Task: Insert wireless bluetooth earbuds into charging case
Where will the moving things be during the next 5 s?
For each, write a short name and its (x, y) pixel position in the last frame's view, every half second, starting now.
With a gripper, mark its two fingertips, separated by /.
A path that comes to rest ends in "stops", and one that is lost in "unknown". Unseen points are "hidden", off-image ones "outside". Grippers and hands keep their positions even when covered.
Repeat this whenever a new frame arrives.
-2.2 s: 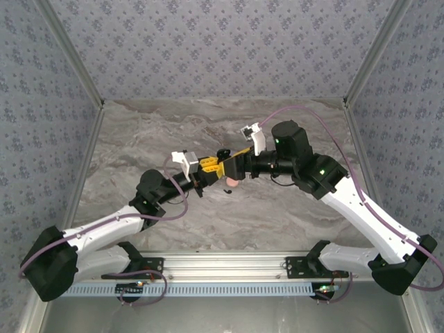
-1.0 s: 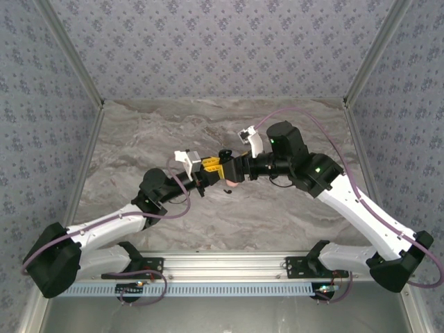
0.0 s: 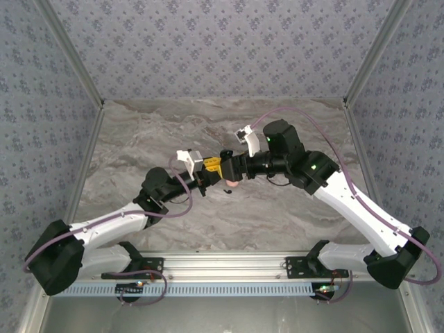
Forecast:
black round charging case: (227, 157) (228, 157) (202, 152) (188, 157) (186, 157) (186, 157) (186, 157) (186, 157) (187, 158) (188, 159) (191, 161)
robot's left gripper: (224, 162)/(226, 164) (225, 162)/(227, 164) (200, 156)/(202, 158) (185, 162)/(188, 163) stops
robot's right gripper: (218, 169)/(229, 164) (218, 168)/(229, 162) (241, 170)/(250, 168) (228, 186)/(242, 185) (225, 182)/(241, 180) (225, 187)/(242, 185) (229, 193)/(245, 190) (232, 195)/(244, 193) (228, 192)/(236, 191) stops

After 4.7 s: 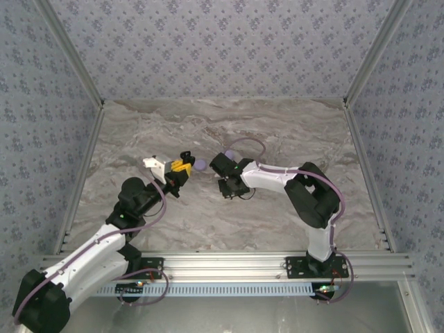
black round charging case: (188, 159) (193, 162) (213, 157) (219, 157) (223, 157) (222, 156) (222, 155) (222, 154) stops
robot's left gripper: (186, 162)/(188, 164) (190, 165)/(192, 166) (209, 160)/(211, 162) (220, 161)/(222, 163) (220, 160)/(221, 162) (221, 159)/(222, 161) (220, 157)/(221, 159) (219, 156)/(221, 158) stops
robot's right gripper: (229, 192)/(234, 191) (233, 185)/(237, 184) (238, 148)/(243, 146) (230, 146)/(235, 143) (226, 149)/(230, 145) (224, 151)/(228, 147) (223, 153)/(227, 149) (222, 152)/(232, 144) (231, 142)/(245, 131) (226, 147)/(241, 138) (225, 146)/(240, 136)

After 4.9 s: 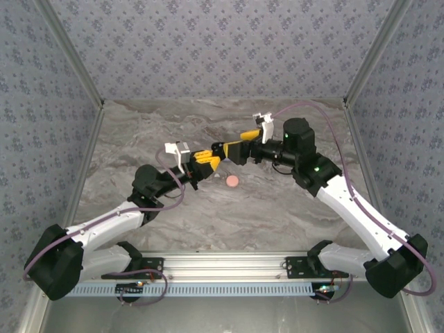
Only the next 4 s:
black round charging case: (219, 151) (221, 153) (222, 156) (223, 161) (216, 177) (209, 194) (206, 200) stops
robot's left gripper: (216, 154)/(218, 156) (219, 158)/(220, 160) (220, 158)/(221, 161) (219, 163)/(221, 165) (209, 192)/(211, 192) (201, 198)/(212, 198) (163, 161)/(184, 160) (130, 158)/(155, 158) (131, 162)/(155, 163)
robot's right gripper: (225, 146)/(241, 137) (214, 155)/(225, 146) (217, 157)/(225, 144) (240, 148)/(261, 138) (259, 165)/(284, 162) (266, 164)/(290, 164) (296, 162)/(322, 166) (300, 170)/(325, 173) (295, 160)/(319, 160)

